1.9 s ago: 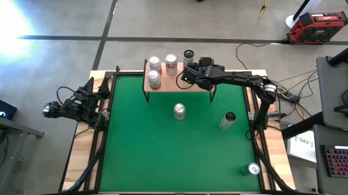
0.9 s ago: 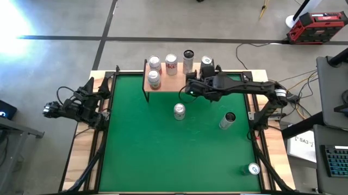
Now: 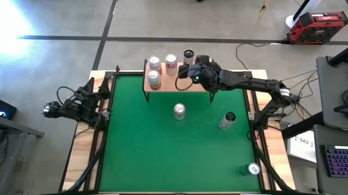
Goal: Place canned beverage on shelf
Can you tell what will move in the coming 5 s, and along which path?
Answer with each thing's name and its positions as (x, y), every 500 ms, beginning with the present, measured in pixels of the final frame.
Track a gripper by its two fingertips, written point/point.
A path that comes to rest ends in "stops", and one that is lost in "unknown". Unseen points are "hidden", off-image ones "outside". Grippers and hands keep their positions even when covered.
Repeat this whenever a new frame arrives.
robot's right gripper: (185, 61)/(197, 60) (186, 57)/(197, 58) (185, 52)/(196, 52) (183, 54)/(194, 51) (183, 54)/(194, 52) (183, 55)/(194, 52) (183, 57)/(193, 54) (183, 57)/(193, 54) (184, 57)/(192, 56) (183, 58)/(191, 55) (182, 60)/(190, 56)

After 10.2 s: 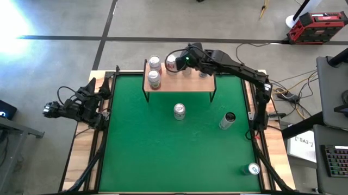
robot's right gripper: (184, 58)/(196, 56) (197, 81)/(210, 79) (210, 100)/(222, 97) (200, 109)/(208, 98) (197, 116)/(205, 104) (195, 117)/(203, 106) (204, 124)/(215, 117) (211, 124)/(223, 129) (225, 119)/(236, 128) (225, 113)/(234, 122) (225, 114)/(232, 124)

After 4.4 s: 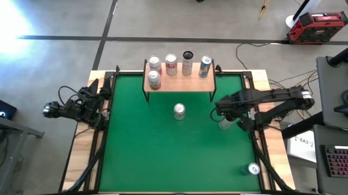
tall white can with black lid: (227, 121) (227, 121) (227, 121) (219, 118) (209, 115) (196, 111) (190, 112) stops
robot's right gripper: (226, 114)/(235, 123) (225, 113)/(233, 123) (225, 115)/(232, 124) (217, 113)/(224, 118) (205, 112)/(213, 112) (191, 109)/(199, 106) (186, 111)/(193, 107) (184, 111)/(192, 106) (187, 110)/(200, 103) (209, 125)/(224, 126) (234, 148)/(251, 156)

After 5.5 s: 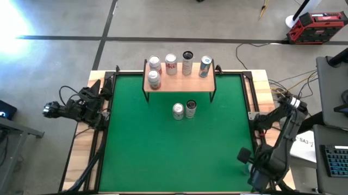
slim green can with silver lid: (251, 169) hidden hidden hidden hidden (204, 110) (202, 109) (204, 112) stops
robot's right gripper: (249, 164)/(267, 173) (247, 168)/(265, 176) (247, 168)/(257, 173) (235, 158)/(244, 161) (213, 128)/(222, 129) (200, 110)/(208, 110) (196, 108)/(204, 106) (197, 109)/(205, 107) (197, 112)/(208, 110) (198, 114)/(212, 113) (198, 115)/(212, 116)

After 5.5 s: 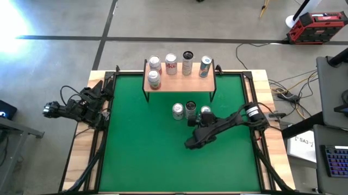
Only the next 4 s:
slim green can with silver lid: (204, 114) (206, 114) (210, 112) (212, 98) (212, 87) (209, 82) (205, 77) stops
robot's right gripper: (197, 113)/(210, 115) (200, 113)/(207, 114) (204, 112)/(212, 113) (209, 96)/(217, 96) (207, 84)/(215, 84) (201, 78)/(210, 78) (201, 75)/(209, 76) stops

